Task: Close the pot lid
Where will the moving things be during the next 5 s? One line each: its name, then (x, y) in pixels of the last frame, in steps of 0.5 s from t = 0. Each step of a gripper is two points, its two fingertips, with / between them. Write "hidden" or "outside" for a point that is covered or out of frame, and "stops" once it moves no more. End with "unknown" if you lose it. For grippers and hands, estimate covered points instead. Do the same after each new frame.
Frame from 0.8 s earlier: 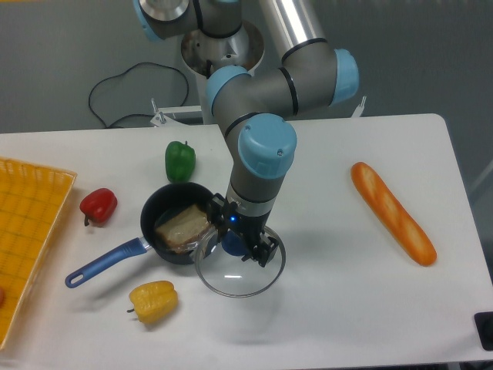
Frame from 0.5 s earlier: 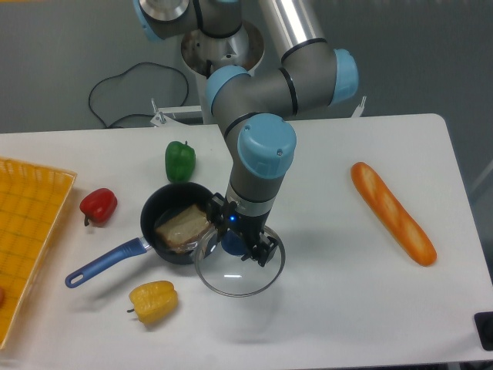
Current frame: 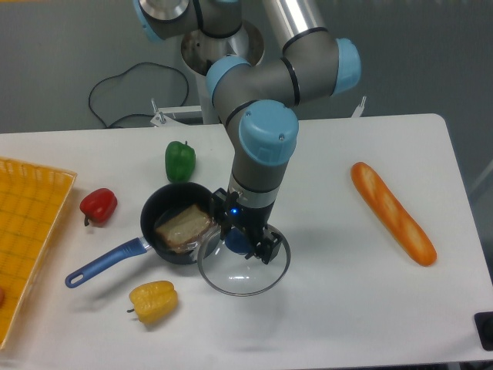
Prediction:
glass lid with blue knob: (243, 259) (232, 252) (221, 244) (209, 237) (195, 230) (187, 223) (185, 219) stops
gripper: (244, 255)/(228, 241) (241, 251)/(225, 236) (227, 237)/(214, 223) (205, 234)/(194, 219) (189, 228)/(179, 213) (183, 218)/(174, 203) (181, 215)/(172, 200) (181, 215)/(172, 200) (184, 215)/(176, 201) stops

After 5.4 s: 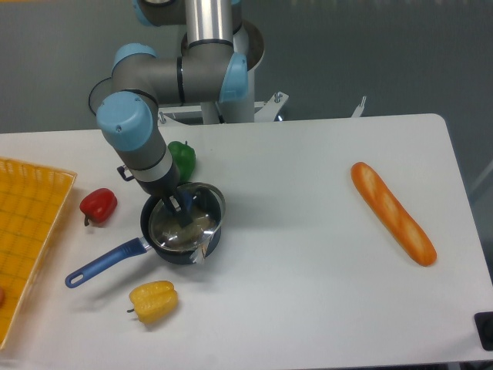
gripper: (182, 215)/(174, 201) (182, 216)/(174, 201) (178, 219)/(169, 204) (179, 220)/(169, 203) (182, 225)/(165, 195) (183, 230)/(164, 199) (209, 227)/(185, 196) (237, 200)/(213, 166) (257, 175)/(239, 139) (264, 155)/(244, 120) (273, 144)/(260, 107)

